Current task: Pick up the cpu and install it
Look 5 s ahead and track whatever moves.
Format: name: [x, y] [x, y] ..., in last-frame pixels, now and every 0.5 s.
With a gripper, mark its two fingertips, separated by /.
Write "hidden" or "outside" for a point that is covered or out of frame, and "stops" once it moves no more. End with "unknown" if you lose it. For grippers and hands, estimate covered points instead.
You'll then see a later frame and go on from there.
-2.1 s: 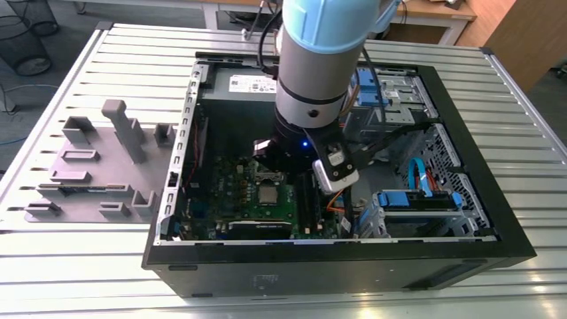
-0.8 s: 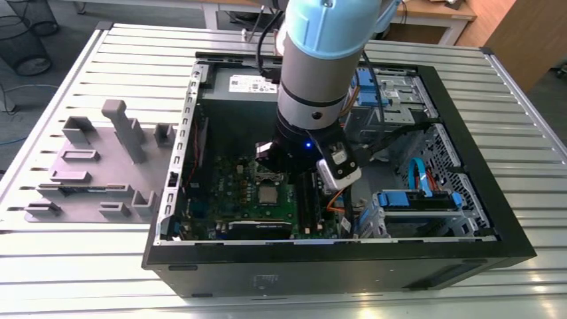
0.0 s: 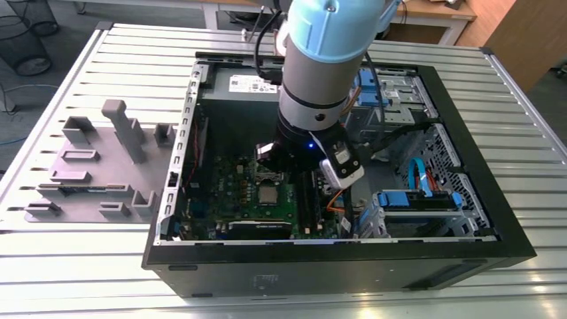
gripper: [295, 185]/[294, 185] [297, 185]/[296, 185] [297, 182]/[297, 182] [296, 178]/[296, 178] [296, 177]/[296, 177] [296, 178]/[296, 178] [296, 178]/[296, 178] [296, 176]/[296, 177] stops

